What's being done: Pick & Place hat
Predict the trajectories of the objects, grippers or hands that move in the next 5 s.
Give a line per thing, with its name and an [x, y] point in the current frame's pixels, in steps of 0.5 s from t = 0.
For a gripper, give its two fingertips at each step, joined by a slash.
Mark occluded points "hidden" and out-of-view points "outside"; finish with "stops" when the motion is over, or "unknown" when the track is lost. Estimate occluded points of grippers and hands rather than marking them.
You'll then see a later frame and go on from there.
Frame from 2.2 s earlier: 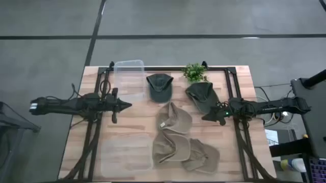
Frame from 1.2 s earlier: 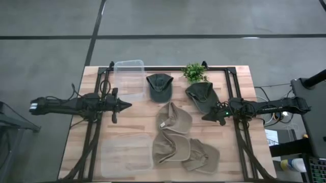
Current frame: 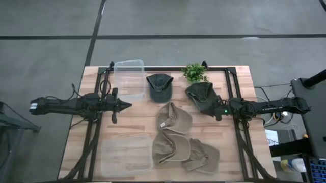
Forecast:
dark green cap: [203, 97] [203, 97] [203, 97] [203, 97] [203, 97] [203, 97] [203, 97] [202, 97] [203, 96] [204, 94] [205, 90]
robot's right gripper: [200, 111]/[200, 111] [200, 110]/[200, 109] [200, 106]/[201, 103] [204, 99]/[209, 96] [214, 97]/[220, 94] [216, 96]/[221, 93] [213, 96]/[219, 93] [213, 98]/[215, 97] [216, 96]/[216, 96] stops

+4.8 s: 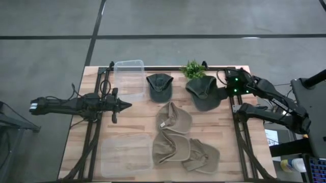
dark green cap: [204, 93] [206, 87] [204, 79] [196, 68] [185, 59] [169, 62] [162, 61] [154, 61] [148, 62] [143, 62] [138, 62]
robot's left gripper: [133, 106]/[133, 106] [133, 106]/[133, 106] [133, 106]/[133, 106] [132, 101]/[132, 101] [126, 94]/[126, 94] [130, 86]/[130, 87] [136, 82]/[138, 87] [139, 80]/[142, 86] [137, 77]/[140, 82] [137, 79]/[137, 79] [129, 77]/[129, 77]
robot's right gripper: [217, 94]/[217, 94] [219, 93]/[219, 93] [219, 83]/[219, 83] [209, 75]/[209, 75] [197, 64]/[197, 64] [181, 67]/[181, 67] [175, 67]/[175, 67] [168, 67]/[168, 67] [163, 70]/[163, 69] [162, 71]/[162, 71] [164, 79]/[166, 73]

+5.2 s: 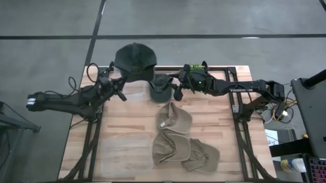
dark green cap: [135, 62] [129, 64] [127, 66] [129, 67] [129, 72] [128, 77] [129, 80] [129, 82] stops
robot's left gripper: [126, 76]/[126, 76] [122, 78]/[122, 78] [115, 76]/[115, 76] [121, 77]/[121, 77] [121, 80]/[121, 80] [120, 84]/[124, 84] [122, 78]/[128, 80] [130, 74]/[135, 77] [137, 72]/[142, 76] stops
robot's right gripper: [166, 82]/[169, 75] [169, 86]/[172, 79] [171, 90]/[174, 83] [171, 93]/[173, 86] [171, 93]/[172, 87] [171, 93]/[173, 87] [174, 96]/[176, 90] [177, 99]/[180, 93] [175, 95]/[179, 91] [171, 93]/[175, 90] [170, 92]/[174, 89]

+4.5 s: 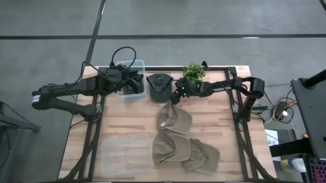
dark green cap: [160, 87] [160, 87] [160, 87] [160, 87] [160, 85] [161, 80] [162, 74] [165, 62] [161, 57] [161, 51] [159, 52]
robot's left gripper: [138, 71]/[143, 75] [138, 71]/[143, 75] [138, 71]/[143, 75] [138, 71]/[143, 75] [137, 71]/[142, 75] [137, 72]/[142, 76] [137, 72]/[142, 76] [138, 72]/[143, 76] [141, 73]/[146, 77] [146, 72]/[150, 76] [146, 68]/[150, 73]
robot's right gripper: [171, 93]/[175, 90] [170, 92]/[174, 89] [169, 92]/[174, 89] [168, 92]/[173, 90] [169, 91]/[169, 90] [171, 85]/[171, 85] [177, 75]/[177, 75] [182, 65]/[182, 65] [179, 62]/[179, 62] [181, 57]/[181, 57] [178, 59]/[178, 59]

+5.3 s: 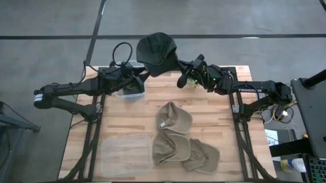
dark green cap: [157, 54] [155, 56] [146, 59] [134, 61] [129, 66] [131, 73] [131, 76] [130, 77] [131, 78] stops
robot's left gripper: [146, 68]/[150, 72] [149, 71]/[150, 72] [143, 71]/[143, 72] [126, 73]/[126, 73] [122, 78]/[122, 78] [123, 82]/[123, 82] [122, 83]/[124, 83] [124, 77]/[127, 77] [125, 76]/[128, 76] [132, 72]/[136, 73] [139, 72]/[142, 74]
robot's right gripper: [176, 61]/[176, 61] [175, 63]/[175, 63] [173, 67]/[175, 64] [173, 75]/[177, 68] [173, 82]/[177, 76] [174, 85]/[178, 78] [174, 85]/[178, 78] [174, 85]/[178, 79] [175, 87]/[179, 80] [177, 99]/[179, 92] [186, 106]/[188, 100]

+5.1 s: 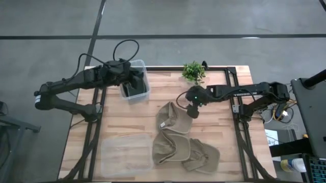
tan cap: [174, 118] [174, 117] [174, 118] [174, 118] [174, 118] [174, 118] [174, 118] [171, 114] [168, 110] [166, 104] [169, 95]
robot's left gripper: [139, 72]/[142, 74] [141, 72]/[143, 74] [141, 72]/[143, 74] [141, 72]/[143, 74] [141, 74]/[144, 76] [141, 73]/[144, 75] [141, 73]/[144, 75] [141, 74]/[144, 76] [141, 75]/[144, 77] [149, 85]/[151, 87] [149, 102]/[150, 106]
robot's right gripper: [186, 108]/[188, 101] [186, 113]/[188, 107] [186, 113]/[187, 107] [185, 112]/[187, 107] [185, 115]/[186, 110] [184, 114]/[185, 111] [186, 115]/[187, 112] [185, 114]/[185, 114] [182, 108]/[182, 108] [181, 98]/[181, 98] [186, 89]/[186, 89]

